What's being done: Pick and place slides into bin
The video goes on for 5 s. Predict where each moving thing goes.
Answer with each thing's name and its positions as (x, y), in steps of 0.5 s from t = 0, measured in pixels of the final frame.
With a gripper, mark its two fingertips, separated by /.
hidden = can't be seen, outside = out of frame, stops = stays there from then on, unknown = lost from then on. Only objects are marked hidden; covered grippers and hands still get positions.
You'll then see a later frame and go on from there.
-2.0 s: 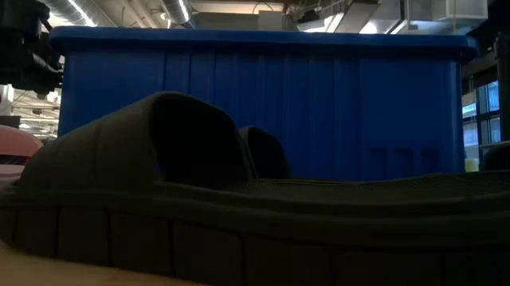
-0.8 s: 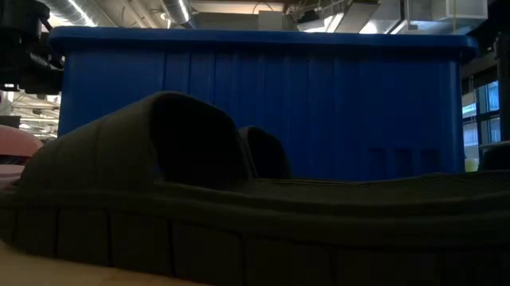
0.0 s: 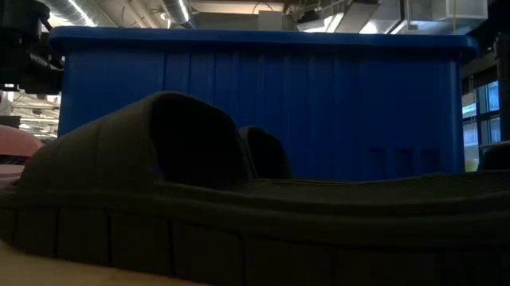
right gripper: outside outside outside outside outside outside outside outside (227, 91)/(243, 91) (231, 114)/(247, 114) (233, 132)/(249, 132)

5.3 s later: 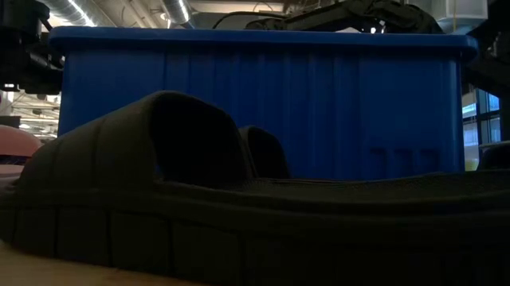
right gripper: (233, 133)/(249, 133) (227, 132)/(256, 132) (221, 131)/(264, 131) (218, 124)/(266, 124) (213, 86)/(261, 86) outside outside outside outside outside outside

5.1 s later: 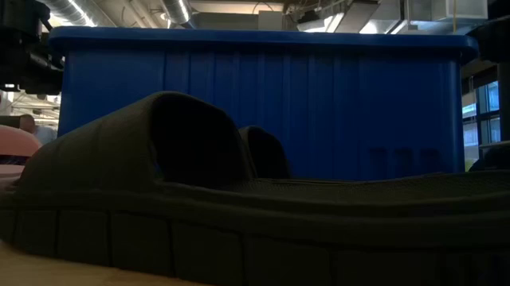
black slide sandal: (496, 163) (492, 161) (492, 161) (493, 160) (495, 158) (421, 122) (327, 77) (234, 33) (209, 52) hidden hidden
right gripper: outside outside outside (489, 141)/(508, 144) (493, 149)/(507, 150) (418, 117)/(431, 117) (322, 75)/(337, 75) (226, 32)/(242, 32) (206, 66)/(222, 66) (202, 104)/(218, 104) (199, 127)/(215, 127)

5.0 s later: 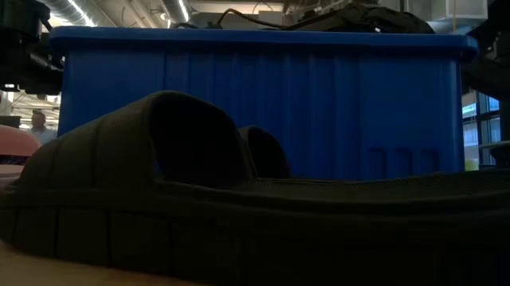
right gripper: (199, 127)/(215, 127) (199, 143)/(219, 143) (190, 143)/(233, 143) (193, 117)/(236, 117) (197, 86)/(240, 86) (203, 48)/(243, 48) outside outside outside outside outside

